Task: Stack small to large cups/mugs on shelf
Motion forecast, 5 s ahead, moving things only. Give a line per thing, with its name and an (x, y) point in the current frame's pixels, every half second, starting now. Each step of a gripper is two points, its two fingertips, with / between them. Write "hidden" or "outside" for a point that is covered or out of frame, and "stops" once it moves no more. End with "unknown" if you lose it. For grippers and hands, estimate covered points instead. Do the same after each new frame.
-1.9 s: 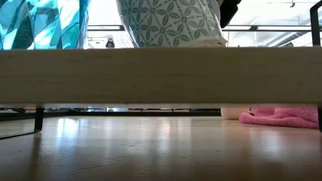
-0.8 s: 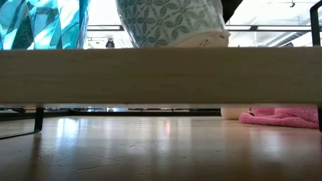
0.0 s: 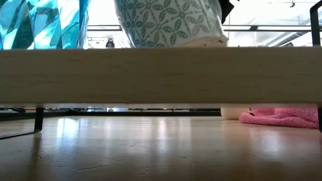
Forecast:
white mug with green leaf pattern: (169, 20) (167, 20) (172, 21) (169, 23) (167, 23) (166, 23) (164, 24) (164, 24) (164, 24) (164, 24) (175, 23)
black robot gripper: (213, 3)/(200, 3) (211, 5)/(198, 5) (214, 5)/(201, 5) (212, 6)/(199, 6) (211, 8)/(198, 8) (210, 9)/(197, 9) (210, 10)/(195, 10) (216, 5)/(182, 3) (221, 5)/(176, 0) outside (166, 0)/(122, 1)

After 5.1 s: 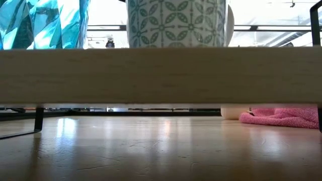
black robot gripper: (166, 0)/(122, 1) (204, 1)/(162, 0) (242, 3)/(203, 0) (237, 27)/(205, 22) (232, 51)/(200, 48) (235, 69)/(202, 67) (236, 73)/(204, 70) (234, 72)/(203, 70) (230, 69)/(200, 66) (226, 66)/(197, 63) (225, 68)/(196, 65)

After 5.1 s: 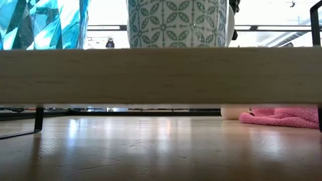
peach mug: (235, 102) (235, 102) (235, 102) (235, 102) (235, 102) (235, 101) (232, 95) (231, 73) (242, 48) (258, 36) (271, 29)
black robot gripper: (225, 68)/(196, 65) (231, 77)/(204, 74) (238, 85)/(213, 83) (239, 90)/(220, 89) (237, 92)/(225, 92) (235, 92)/(228, 92) (233, 85)/(226, 85) (234, 60)/(226, 60) (250, 32)/(240, 31) (280, 15)/(270, 14) (307, 3)/(294, 2)

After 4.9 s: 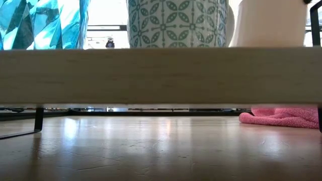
peach mug: (270, 29) (278, 26) (286, 23) (292, 21) (296, 21) (300, 22) (298, 23) (304, 25) stops

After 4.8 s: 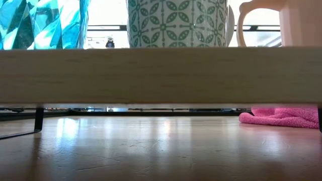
black robot gripper: outside outside outside outside outside (243, 17)/(227, 14) (236, 11)/(223, 8) (233, 8)/(222, 5) (242, 20)/(233, 17) (250, 32)/(243, 30) (266, 45)/(258, 44)

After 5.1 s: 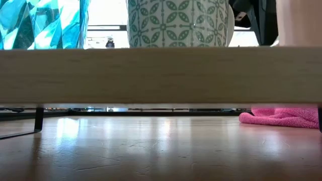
black robot gripper: (269, 48)/(262, 47) (294, 43)/(286, 42) (313, 32)/(304, 32) outside outside outside outside outside outside (252, 17)/(271, 45) (258, 26)/(276, 54)

